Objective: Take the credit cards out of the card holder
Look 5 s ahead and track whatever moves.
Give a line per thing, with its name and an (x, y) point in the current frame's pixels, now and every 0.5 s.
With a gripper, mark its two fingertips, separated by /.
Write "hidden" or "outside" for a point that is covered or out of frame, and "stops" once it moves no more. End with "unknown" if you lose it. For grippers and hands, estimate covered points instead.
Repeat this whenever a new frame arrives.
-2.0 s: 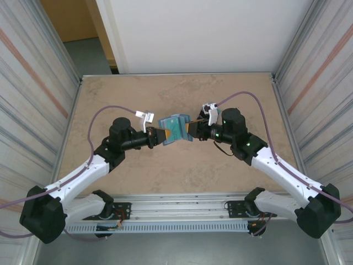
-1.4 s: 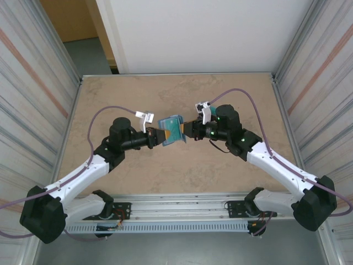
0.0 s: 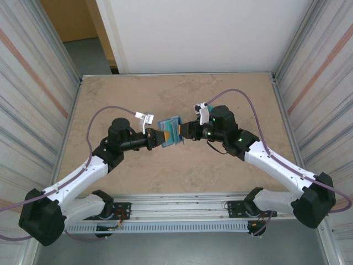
blue card holder: (171, 131) (172, 131) (173, 131) (175, 131) (176, 131) (177, 132) (178, 133) (180, 142) (174, 151) (172, 154) (176, 154)
teal credit card: (172, 131) (172, 131) (172, 131) (173, 131) (174, 132) (174, 133) (174, 134) (175, 143) (169, 153) (167, 155) (170, 155)
robot's left gripper: (169, 132)/(169, 133) (169, 132)/(169, 133) (168, 132)/(169, 132) (169, 132)/(169, 132) (169, 132)/(170, 132) (169, 132)/(170, 132) (167, 132)/(172, 133) (153, 140)/(166, 137) (138, 141)/(154, 137) (140, 143)/(157, 141) (144, 143)/(162, 145)
robot's right gripper: (178, 127)/(183, 125) (178, 127)/(185, 125) (178, 126)/(186, 124) (179, 127)/(189, 124) (178, 128)/(189, 125) (183, 126)/(185, 126) (185, 128)/(187, 128) (183, 138)/(184, 138) (175, 147)/(177, 148) (176, 147)/(178, 148) (182, 149)/(188, 151)

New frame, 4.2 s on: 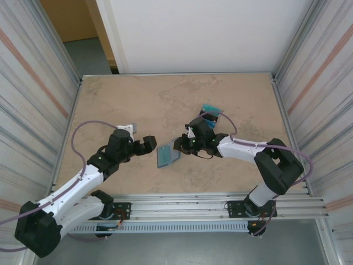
blue card holder: (170, 153) (174, 154) (177, 154) stops
teal credit card: (164, 156) (168, 155) (171, 155) (172, 155) stops
robot's left gripper: (138, 141)/(154, 138) (142, 142)/(160, 142) (146, 144)/(164, 147) (145, 146)/(164, 149) (148, 149)/(166, 152) stops
robot's right gripper: (172, 147)/(174, 148) (178, 147)/(182, 149) (187, 148)/(193, 151) (207, 146)/(212, 148) (202, 140)/(207, 141) (180, 146)/(183, 147) (176, 150)/(178, 151) (176, 150)/(177, 151) (175, 152)/(177, 153) (176, 153)/(176, 153) (179, 152)/(179, 152)

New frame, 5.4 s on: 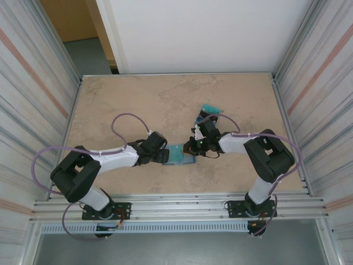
teal credit card: (177, 153) (179, 153) (180, 153) (180, 153) (182, 152) (185, 151) (192, 142) (203, 121) (210, 108) stops
robot's left gripper: (149, 150)/(165, 152) (149, 150)/(165, 152) (154, 144)/(172, 148) (156, 147)/(174, 152) (156, 147)/(174, 153) (155, 147)/(173, 152) (153, 146)/(171, 151) (152, 141)/(171, 145) (148, 139)/(167, 143) (144, 137)/(164, 141) (144, 137)/(163, 140)
robot's right gripper: (182, 151)/(182, 151) (185, 151)/(185, 151) (185, 151)/(185, 151) (184, 151)/(185, 152) (181, 151)/(183, 152) (183, 150)/(184, 150) (191, 141)/(191, 141) (203, 118)/(203, 118) (210, 104)/(210, 104) stops

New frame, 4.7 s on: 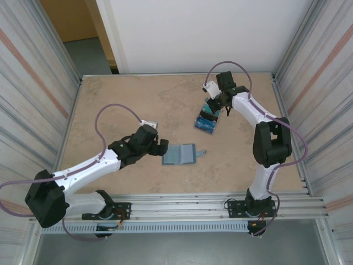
robot's left gripper: (144, 137)/(164, 140) (143, 137)/(163, 140) (141, 136)/(161, 138) (141, 135)/(161, 137) (140, 135)/(160, 137) (140, 134)/(160, 136) (136, 136)/(156, 136) (122, 142)/(141, 138) (116, 146)/(134, 139) (115, 148)/(134, 141) (115, 148)/(133, 141)
robot's right gripper: (211, 103)/(211, 103) (211, 107)/(211, 107) (209, 109)/(209, 109) (209, 109)/(209, 108) (210, 107)/(212, 105) (210, 105)/(213, 104) (201, 108)/(210, 103) (187, 133)/(197, 130) (169, 152)/(180, 147) (165, 158)/(175, 154) (164, 157)/(174, 153)

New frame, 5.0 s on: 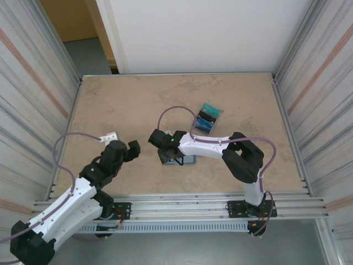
robot's left gripper: (115, 148)/(133, 141) (115, 148)/(133, 141) (115, 148)/(133, 141) (116, 146)/(134, 140) (119, 145)/(138, 140) (133, 142)/(153, 141) (142, 144)/(161, 146) (145, 147)/(164, 149) (146, 150)/(165, 152) stops
robot's right gripper: (164, 157)/(174, 153) (165, 158)/(174, 155) (167, 157)/(172, 156) (170, 157)/(175, 155) (178, 154)/(186, 152) (189, 154)/(196, 153) (188, 149)/(197, 149) (180, 146)/(187, 147) (175, 152)/(180, 152) stops

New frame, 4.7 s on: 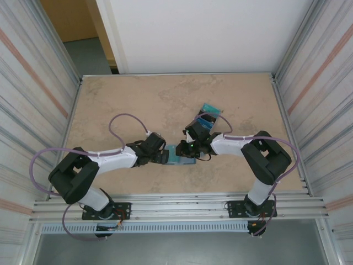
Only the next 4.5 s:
robot's left gripper: (146, 150)/(165, 153) (146, 150)/(164, 153) (145, 150)/(164, 153) (145, 150)/(164, 153) (145, 150)/(164, 152) (150, 144)/(169, 148) (153, 145)/(171, 150) stops
robot's right gripper: (176, 153)/(178, 154) (177, 153)/(179, 154) (177, 154)/(177, 154) (179, 154)/(179, 154) (184, 153)/(184, 153) (183, 153)/(185, 153) (182, 151)/(184, 152) (181, 150)/(184, 152) stops

